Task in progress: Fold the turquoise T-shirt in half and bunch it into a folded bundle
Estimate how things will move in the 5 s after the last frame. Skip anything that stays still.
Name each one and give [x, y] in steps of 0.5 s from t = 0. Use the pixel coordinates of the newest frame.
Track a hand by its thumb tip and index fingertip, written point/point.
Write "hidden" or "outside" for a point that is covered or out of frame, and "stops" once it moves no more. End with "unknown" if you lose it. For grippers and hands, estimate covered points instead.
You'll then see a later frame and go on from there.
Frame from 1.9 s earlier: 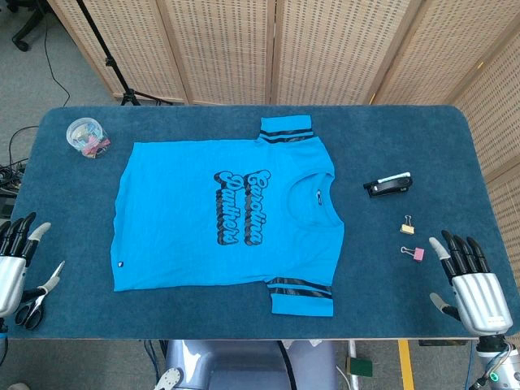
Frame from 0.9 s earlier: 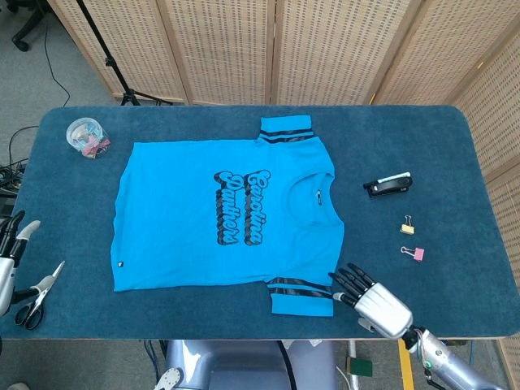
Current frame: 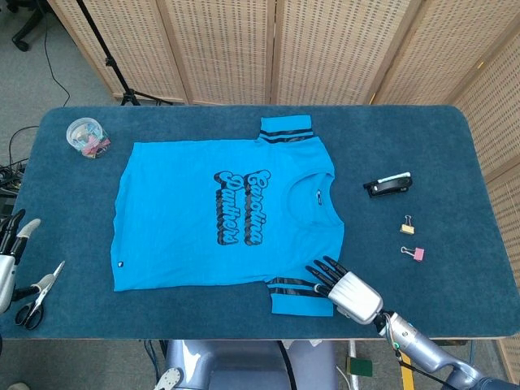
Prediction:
turquoise T-shirt: [231, 214] [231, 214] [231, 214] [232, 215] [232, 215] [232, 215] [232, 215] [232, 215] [232, 215] [232, 215] [233, 226]
left robot hand: [53, 275]/[40, 220] [53, 275]/[40, 220] [53, 275]/[40, 220] [69, 285]/[64, 231] [98, 298]/[102, 248] [121, 298]/[128, 263] [121, 289]/[128, 265] [123, 290]/[128, 273] [123, 288]/[127, 280] [125, 289]/[128, 282] [122, 309]/[126, 303]
right robot hand: [336, 307]/[316, 290] [324, 305]/[312, 295] [323, 301]/[315, 297] [327, 302]/[321, 299] [331, 303]/[324, 300] [334, 299]/[327, 297] [335, 297]/[327, 295] [335, 297]/[328, 294] [336, 296]/[328, 292] [333, 300]/[325, 298] [327, 324]/[319, 323]

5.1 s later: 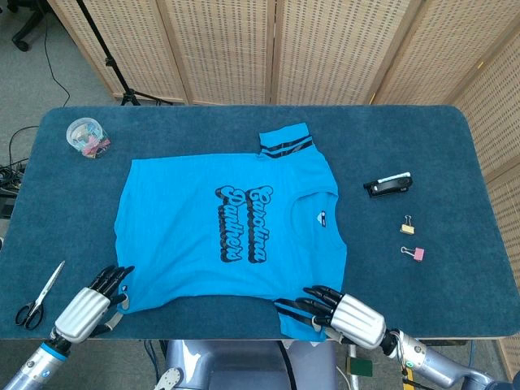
turquoise T-shirt: [233, 229] [233, 255] [234, 268] [234, 274] [235, 268] [237, 243] [237, 229] [236, 225] stops
left robot hand: [121, 314]/[126, 308] [113, 342]/[118, 336] [110, 357]/[115, 351] [111, 360]/[116, 355] [115, 326]/[120, 320] [122, 263]/[127, 256] [132, 210]/[135, 202] [135, 199]/[137, 192] [131, 212]/[128, 163] [119, 223]/[118, 171] [115, 227]/[114, 176]
right robot hand: [326, 330]/[318, 329] [329, 370]/[320, 369] [331, 384]/[322, 384] [332, 388]/[324, 388] [332, 345]/[324, 345] [333, 261]/[324, 258] [330, 195]/[323, 190] [332, 181]/[327, 177] [330, 184]/[324, 180] [329, 178]/[324, 171] [328, 175]/[344, 131]

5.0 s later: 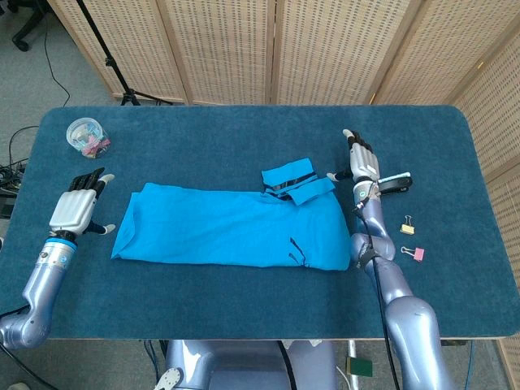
turquoise T-shirt: [236, 222] [236, 222] [236, 222] [236, 222] [236, 222] [236, 222] [236, 222] [236, 222] [236, 223] [234, 223] [207, 222]
left robot hand: [115, 227]/[114, 176] [105, 228]/[110, 180] [116, 218]/[128, 176] [127, 216]/[143, 186] [128, 213]/[145, 192] [127, 215]/[141, 193] [128, 219]/[143, 197] [129, 218]/[142, 199] [129, 217]/[136, 210] [121, 214]/[128, 204] [89, 207]/[94, 198]
right robot hand: [328, 175]/[344, 131] [332, 196]/[339, 145] [375, 238]/[384, 184] [395, 254]/[405, 198] [397, 252]/[408, 197] [397, 251]/[408, 196] [396, 251]/[408, 195] [396, 251]/[407, 195] [395, 252]/[405, 196] stops

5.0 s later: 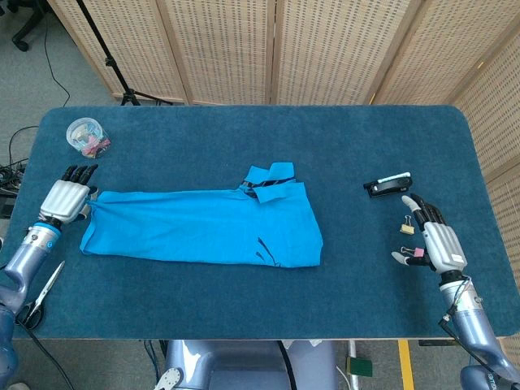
turquoise T-shirt: [207, 222] [170, 221] [137, 223] [135, 223] [150, 221] [172, 220] [180, 219] stops
left robot hand: [89, 207]/[94, 198] [61, 206]/[66, 197] outside [23, 201]/[29, 188] [72, 190]/[80, 182] [142, 191]/[150, 184] [201, 202]/[210, 192] [211, 208]/[221, 195] [188, 203]/[202, 171] [181, 190]/[195, 149] [186, 191]/[201, 148]

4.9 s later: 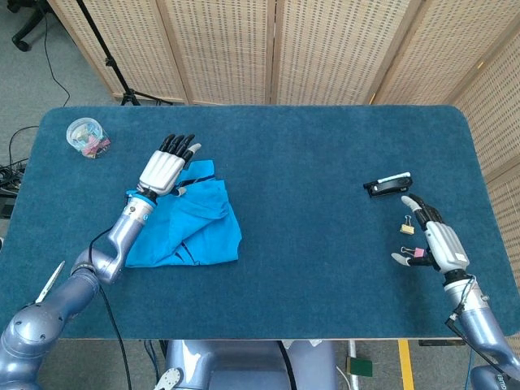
left robot hand: [185, 189]/[200, 145] [187, 197]/[201, 162] [186, 194]/[195, 179] [185, 190]/[192, 180] [181, 186]/[186, 180] [170, 181]/[172, 174] [165, 173]/[165, 148] [160, 163]/[157, 132] [171, 182]/[176, 149] [175, 204]/[186, 172] [164, 212]/[176, 185]

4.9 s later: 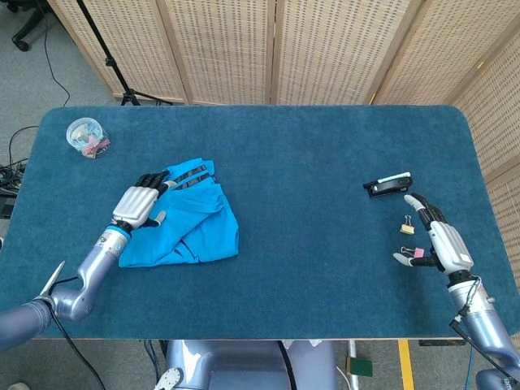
left robot hand: [164, 212]/[176, 184] [165, 214]/[175, 190] [169, 213]/[180, 191] [171, 211]/[179, 194] [171, 207]/[178, 193] [179, 210]/[186, 197] [190, 217]/[198, 206] [205, 238]/[223, 218] [205, 243]/[227, 206] [137, 238]/[139, 189] [71, 236]/[56, 182]

